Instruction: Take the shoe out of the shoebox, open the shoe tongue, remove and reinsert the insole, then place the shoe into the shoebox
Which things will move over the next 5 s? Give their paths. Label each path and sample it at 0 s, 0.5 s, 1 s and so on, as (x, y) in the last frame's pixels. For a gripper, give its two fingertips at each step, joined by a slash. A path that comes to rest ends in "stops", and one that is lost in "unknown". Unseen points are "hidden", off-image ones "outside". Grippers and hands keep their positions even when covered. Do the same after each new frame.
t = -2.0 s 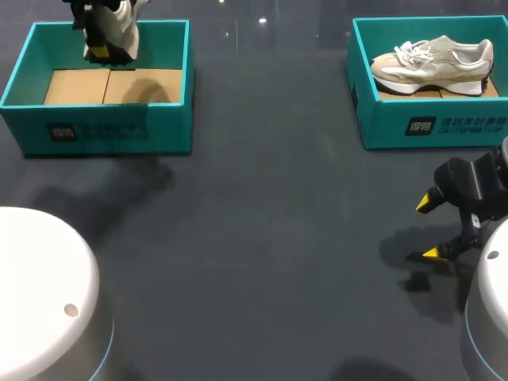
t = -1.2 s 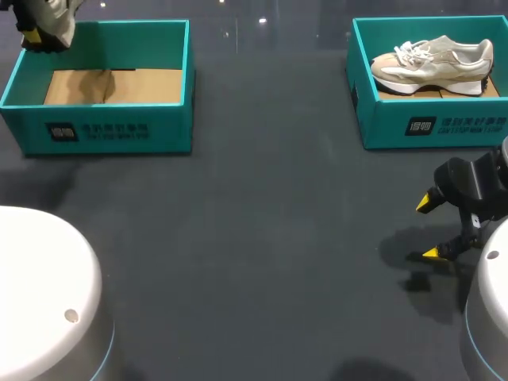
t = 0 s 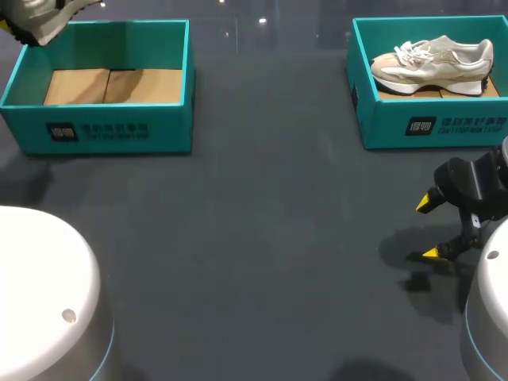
white sneaker with black logo: (46, 10) (69, 18) (78, 27) (78, 36) (87, 49) (95, 74) (99, 83) (102, 92) (106, 99) (110, 105) (109, 106)
robot's left gripper: (14, 26)/(7, 30) (9, 33)/(0, 35) (8, 32)/outside (10, 38)/(1, 37) (19, 48)/(11, 46) (30, 73)/(23, 71) (31, 78)/(24, 77) (37, 95)/(30, 94) (45, 106)/(38, 105) (49, 114)/(42, 112) (54, 114)/(41, 112)

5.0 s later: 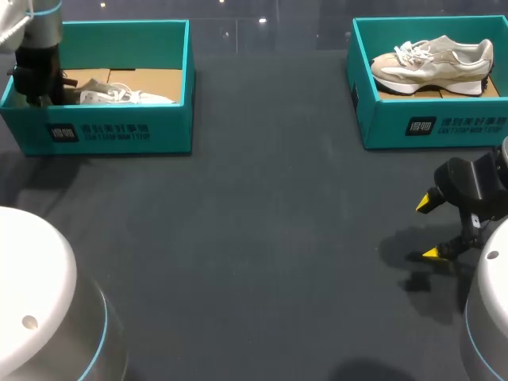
robot's left gripper: (54, 114)/(41, 112) (62, 98)/(26, 93) (49, 77)/(7, 72) (24, 52)/outside (18, 46)/outside stops
robot's right gripper: (426, 257)/(420, 216) (426, 257)/(420, 216) (426, 257)/(420, 216) (426, 257)/(420, 216) (426, 256)/(420, 215) (439, 189)/(446, 156) (452, 157)/(463, 127) (472, 114)/(494, 89) (498, 81)/outside (491, 62)/outside (474, 28)/outside

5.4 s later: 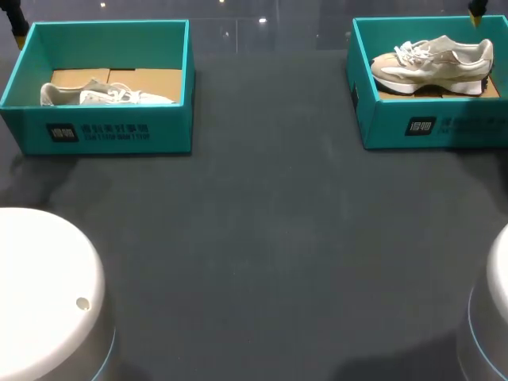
robot's right gripper: (475, 24)/outside (457, 25)/(497, 13) (454, 26)/(493, 14) (466, 45)/(505, 39) (469, 53)/(504, 49) (473, 57)/(502, 53) (473, 65)/(500, 63) (472, 72)/(498, 71) (474, 73)/(495, 72) (468, 71)/(484, 70) (466, 71)/(489, 70)

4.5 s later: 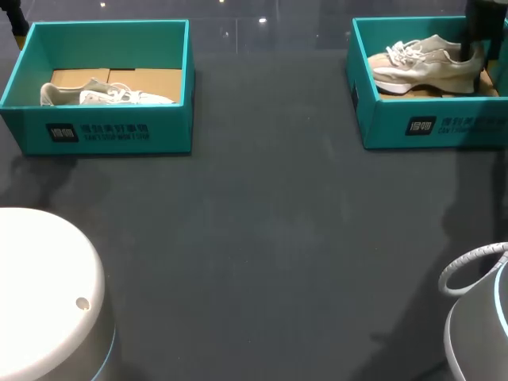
beige and white sneaker: (425, 67) (426, 67) (425, 66) (428, 55) (434, 33) (433, 21) (426, 23) (419, 25) (393, 46) (354, 79) (331, 111)
robot's right gripper: (468, 71)/(484, 70) (466, 71)/(489, 70) (473, 73)/(482, 73) (478, 60)/(485, 60) (494, 34)/(501, 33) (498, 7)/(506, 5) outside (497, 6)/(506, 3) (464, 33)/(473, 31) (428, 72)/(438, 70) (415, 88)/(425, 86)

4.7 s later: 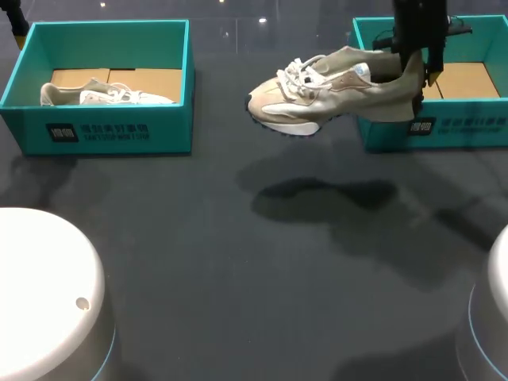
beige and white sneaker: (338, 93) (326, 123) (311, 154) (286, 184) (260, 213) (247, 231) (242, 240) (242, 249) stops
robot's right gripper: (416, 86)/(426, 84) (415, 88)/(425, 87) (391, 148)/(401, 147) (373, 161)/(383, 160) (347, 203)/(356, 201) (324, 222)/(333, 221) (318, 233)/(327, 232) (317, 246)/(326, 245) (317, 250)/(325, 250) (317, 250)/(326, 249) (312, 248)/(329, 247)

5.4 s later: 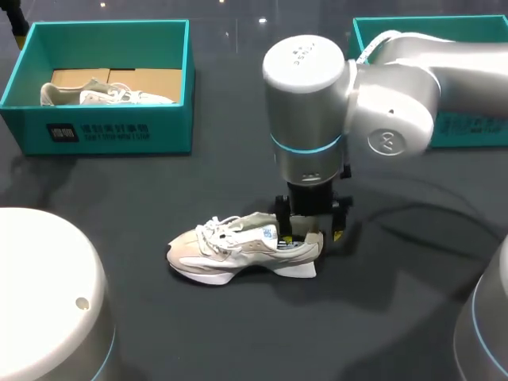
robot's right gripper: (295, 242)/(329, 239) (285, 222)/(329, 213) (313, 228)/(345, 210) (347, 237)/(355, 211) (361, 241)/(361, 210) (368, 248)/(367, 216) (365, 255)/(363, 218) (365, 257)/(362, 221) (361, 260)/(359, 225) (348, 260)/(348, 226) (339, 264)/(338, 228)

